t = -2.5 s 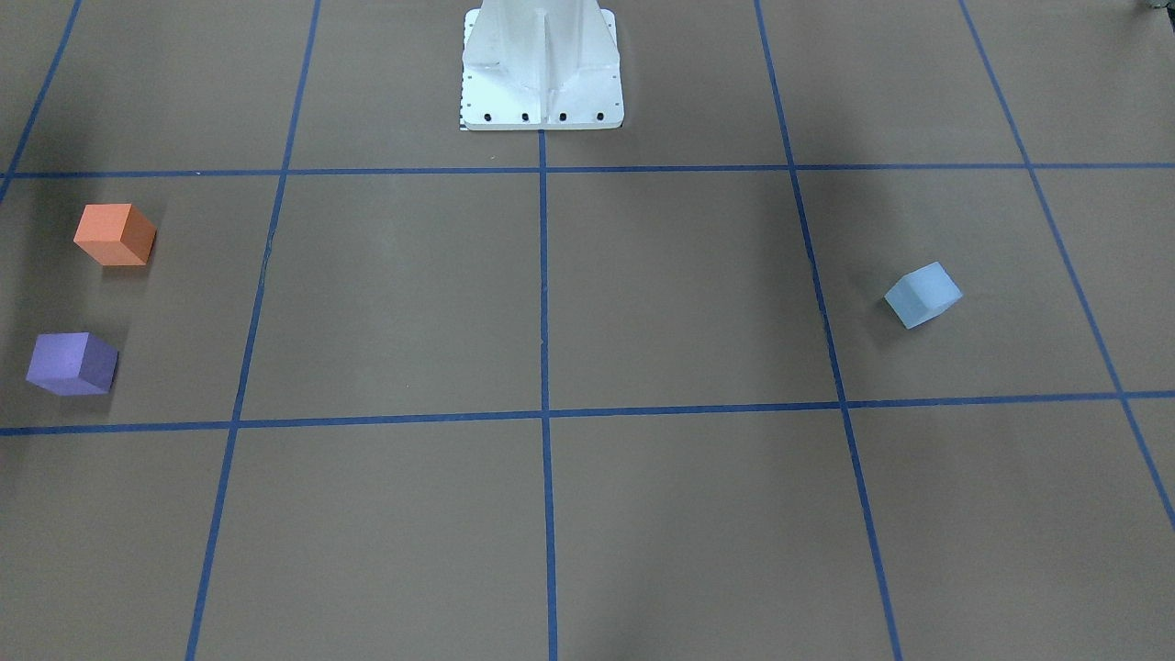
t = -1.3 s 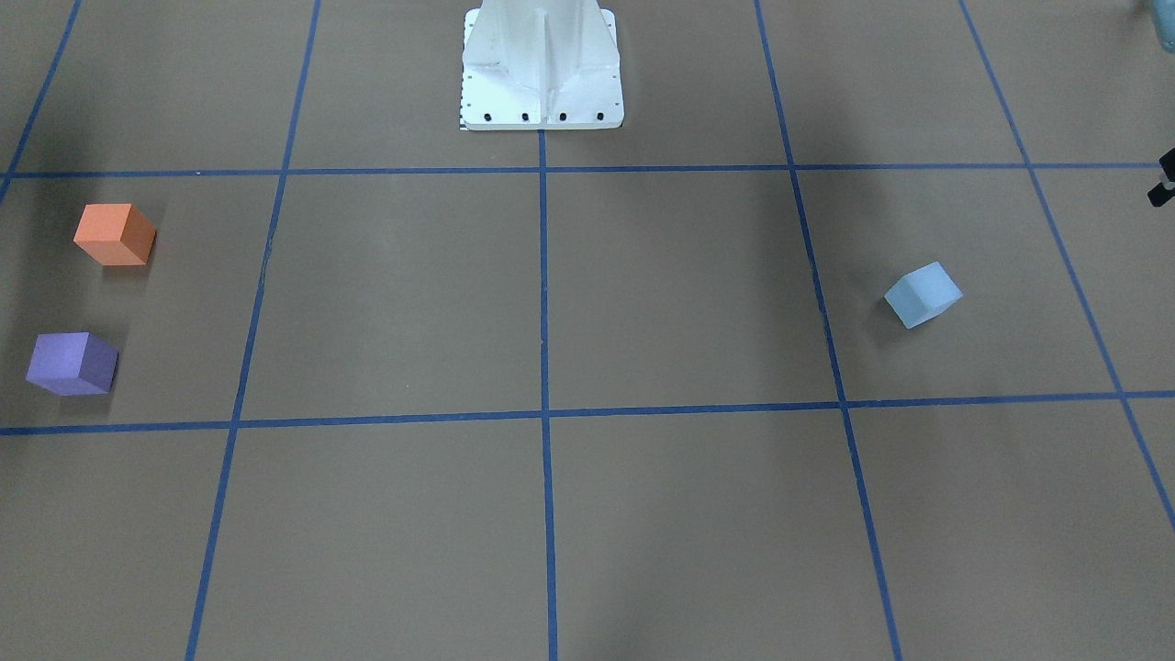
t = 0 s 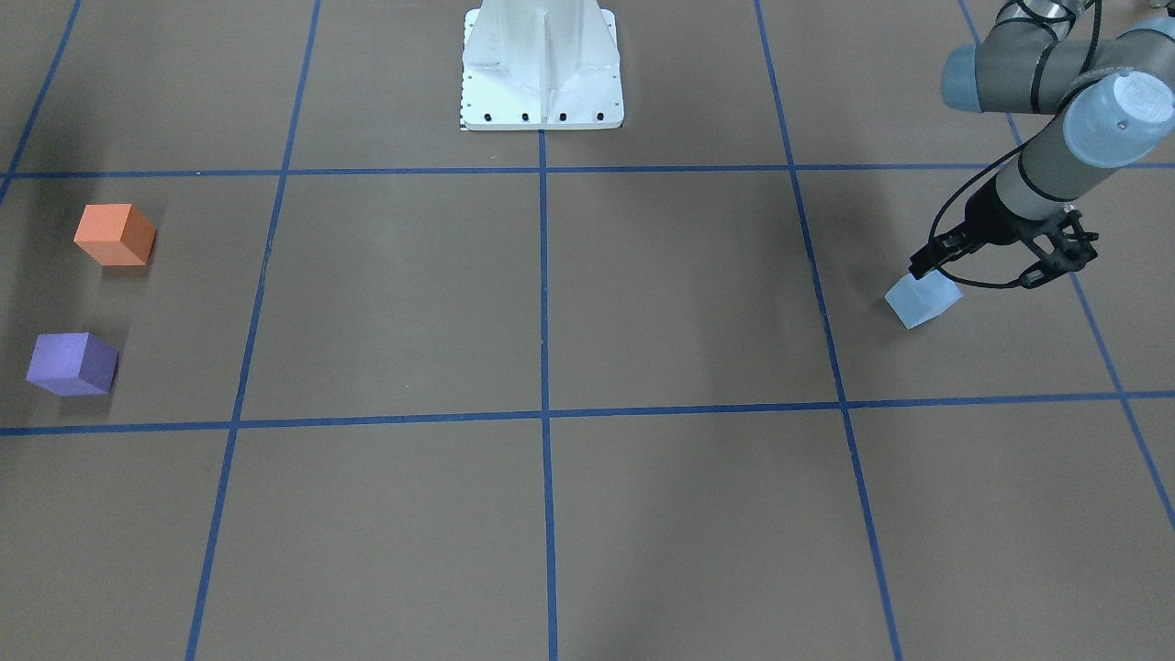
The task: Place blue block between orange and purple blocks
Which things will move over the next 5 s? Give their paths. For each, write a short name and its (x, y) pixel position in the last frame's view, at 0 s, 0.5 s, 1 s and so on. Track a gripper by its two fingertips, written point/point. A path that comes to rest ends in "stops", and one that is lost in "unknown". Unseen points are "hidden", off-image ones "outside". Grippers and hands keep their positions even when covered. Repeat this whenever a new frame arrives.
light blue block: (922, 294) (922, 294) (922, 294) (885, 299) (828, 303) (643, 280) (510, 283) (463, 285) (416, 287) (395, 288) (395, 288)
robot's left gripper: (966, 254)/(917, 277) (958, 275)/(909, 298) (948, 287)/(899, 308) (934, 295)/(892, 311) (841, 305)/(804, 312) (655, 274)/(612, 273) (511, 291)/(469, 288) (436, 293)/(395, 289) (420, 294)/(378, 293) (421, 289)/(367, 287) (408, 250)/(338, 249)

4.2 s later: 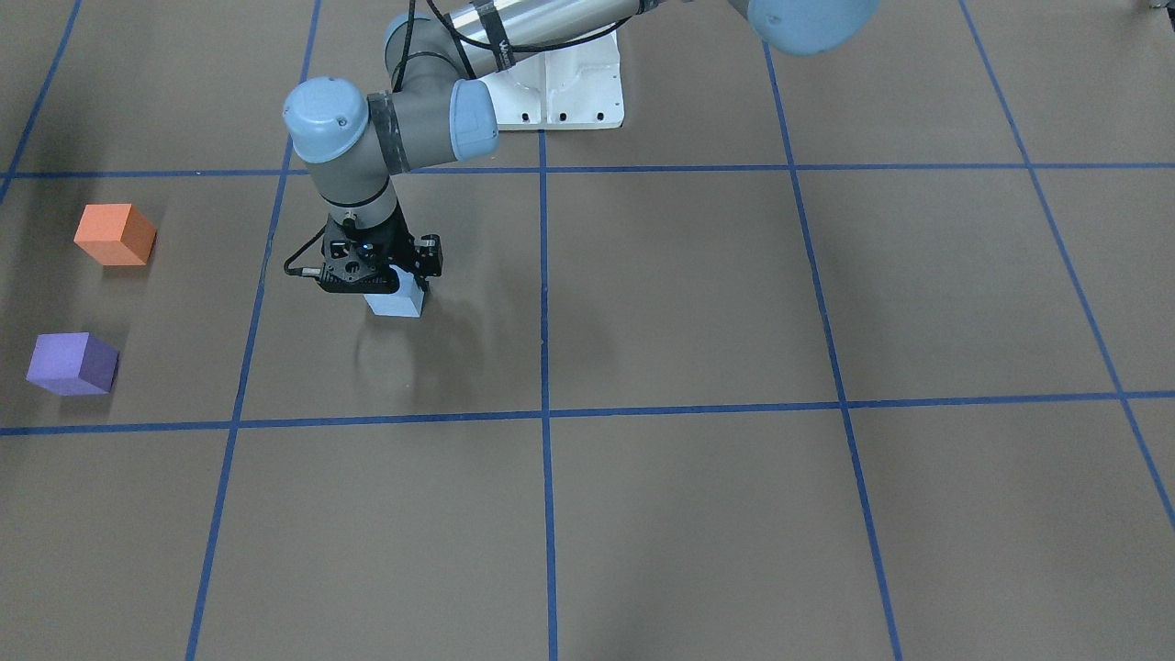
light blue block: (395, 288) (395, 288) (395, 288) (395, 288) (395, 288) (395, 288) (395, 288) (395, 288) (395, 288) (379, 289) (315, 289)
robot's left gripper: (423, 293)/(375, 292) (416, 273)/(352, 271) (434, 256)/(359, 255) (603, 295)/(526, 293) (723, 328)/(646, 322) (748, 333)/(672, 327) (748, 333)/(672, 328) stops
robot's right gripper: outside outside outside (106, 297)/(43, 306) (310, 299)/(251, 302) (398, 291)/(336, 291) (418, 282)/(357, 282) (428, 279)/(367, 279) (426, 289)/(373, 289) (424, 300)/(377, 299) (338, 296)/(294, 296)

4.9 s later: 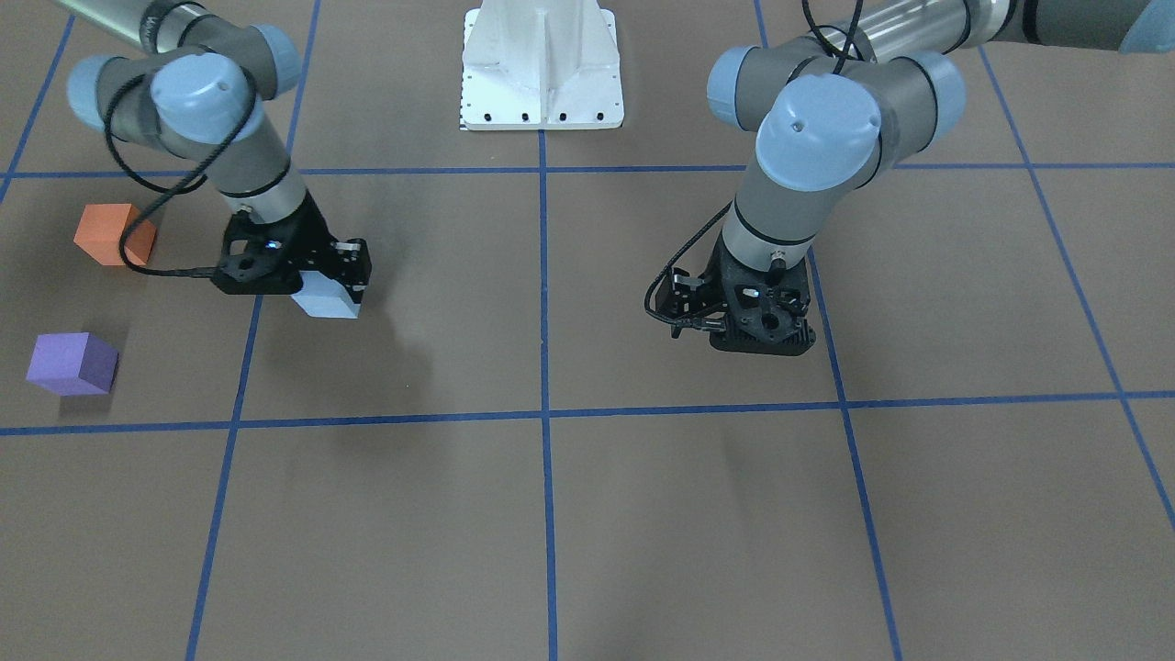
light blue block: (327, 290) (236, 280) (146, 271) (73, 265) (78, 280) (84, 289) (89, 291) stops
robot's right gripper: (362, 300)/(319, 300) (169, 273)/(121, 275) (109, 266)/(64, 268) (105, 273)/(60, 274) (110, 293)/(66, 294) (113, 300)/(69, 301) (121, 301)/(78, 302) (129, 302)/(86, 305) stops

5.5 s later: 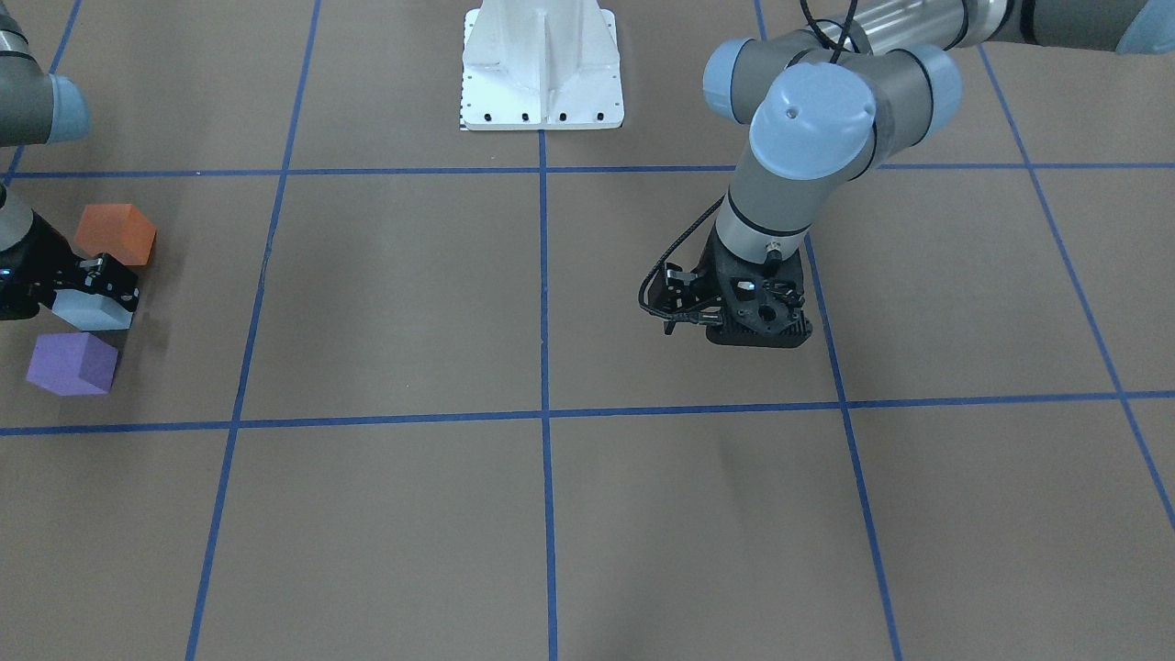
robot's left gripper: (746, 333)/(672, 329) (746, 332)/(672, 328) (750, 324)/(674, 318) (913, 297)/(835, 285) outside/(1117, 266) outside outside outside outside outside outside
robot's right gripper: (132, 306)/(71, 309) (133, 299)/(66, 304) (88, 284)/(19, 289) outside outside outside outside outside outside outside outside

